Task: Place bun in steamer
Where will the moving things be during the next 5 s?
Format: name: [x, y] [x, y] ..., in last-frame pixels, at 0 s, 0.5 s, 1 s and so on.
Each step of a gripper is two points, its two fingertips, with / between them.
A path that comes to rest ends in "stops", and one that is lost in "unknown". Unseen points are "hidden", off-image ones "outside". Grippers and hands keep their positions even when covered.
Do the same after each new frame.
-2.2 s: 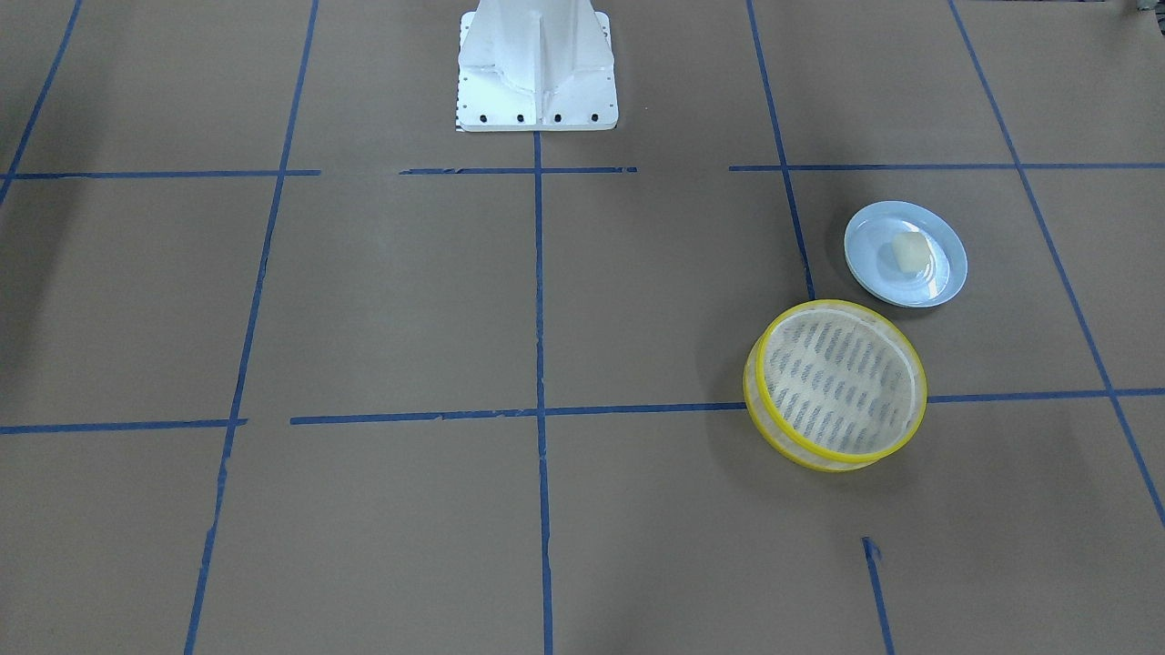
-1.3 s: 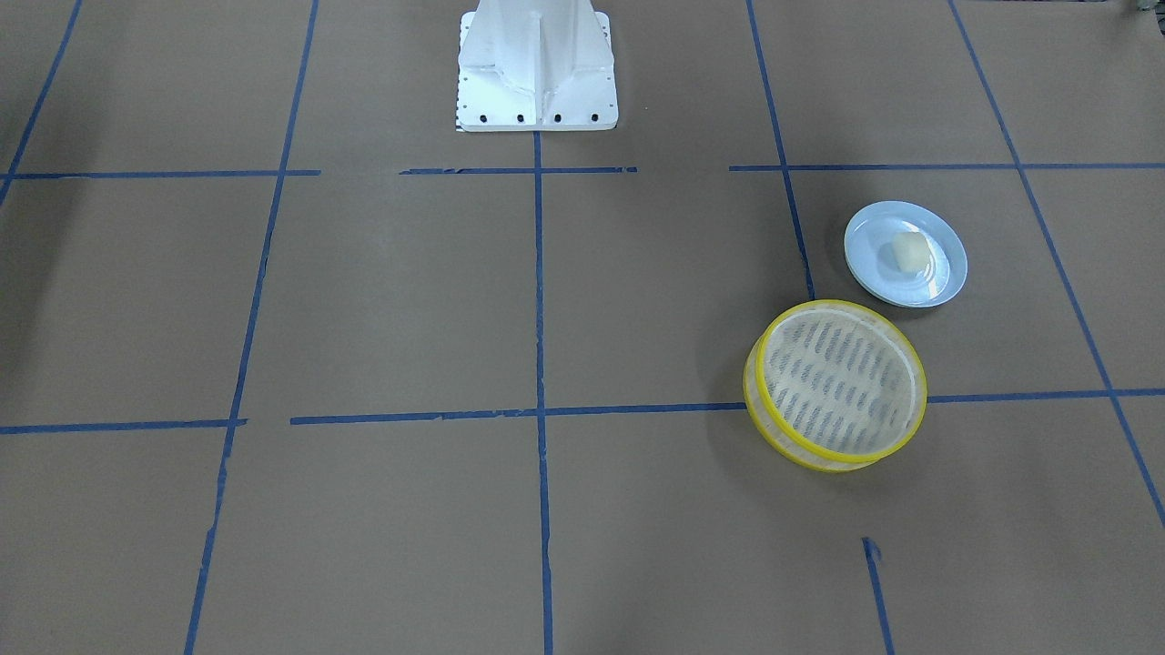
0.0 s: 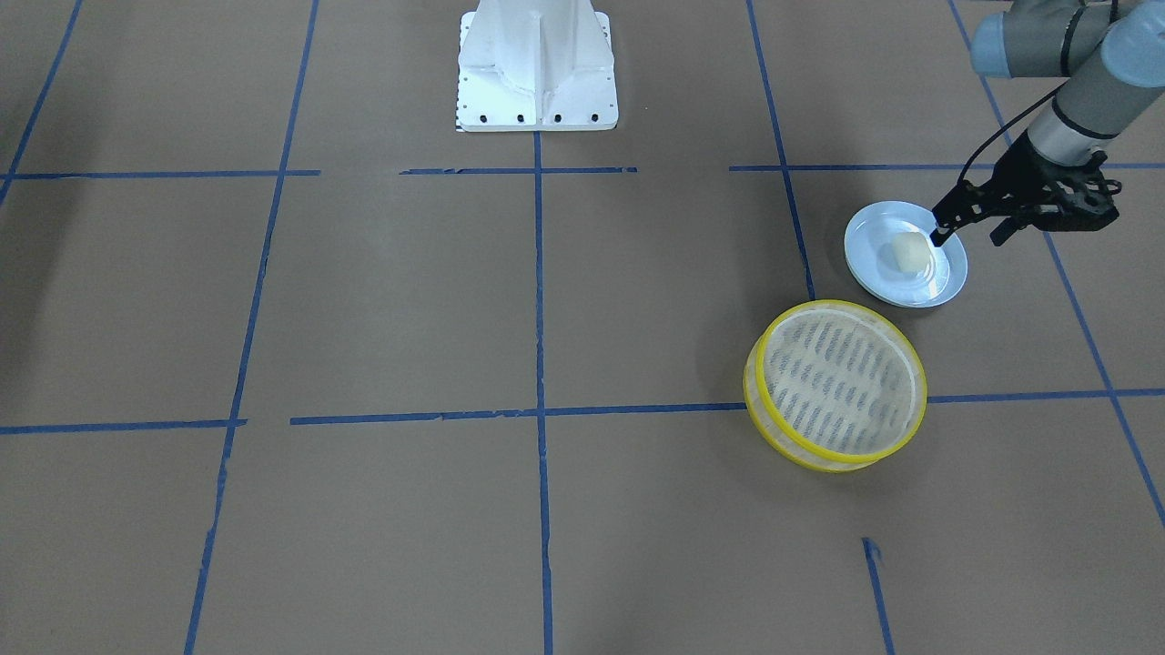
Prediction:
white bun: [910, 251] [911, 252] [912, 254] [913, 255] [918, 256] [923, 257] [893, 307] [863, 358] [843, 385] [838, 383] [835, 379]
robot's left gripper: [990, 243]/[934, 243] [954, 244]/[901, 247] [937, 252]/[888, 254] [929, 257]/[885, 259] [913, 257]/[893, 258] [922, 260]/[903, 259] [894, 327]/[873, 328] [873, 385]/[851, 388] [845, 382]/[822, 384] [842, 380]/[818, 382] [837, 376]/[813, 378]

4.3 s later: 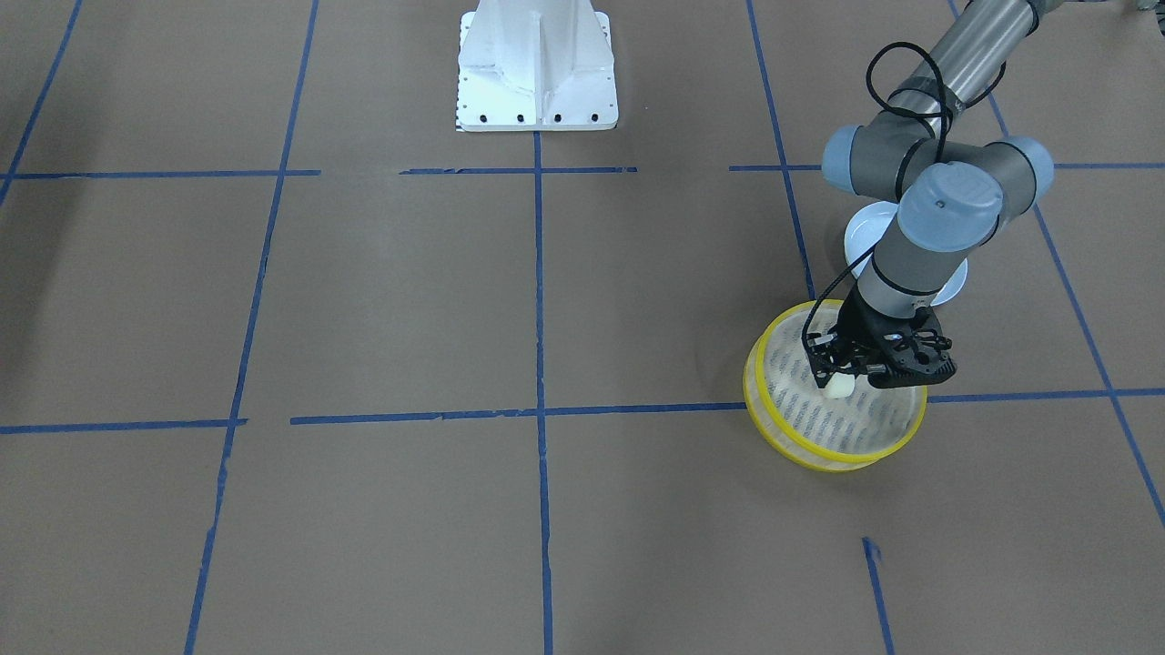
robot's left gripper: [842, 381]/[819, 383] [841, 379]/[816, 381] [831, 373]/[807, 374] [837, 369]/[798, 372] [862, 369]/[799, 373] [950, 356]/[882, 354] [1125, 319]/[1051, 308] outside outside outside outside

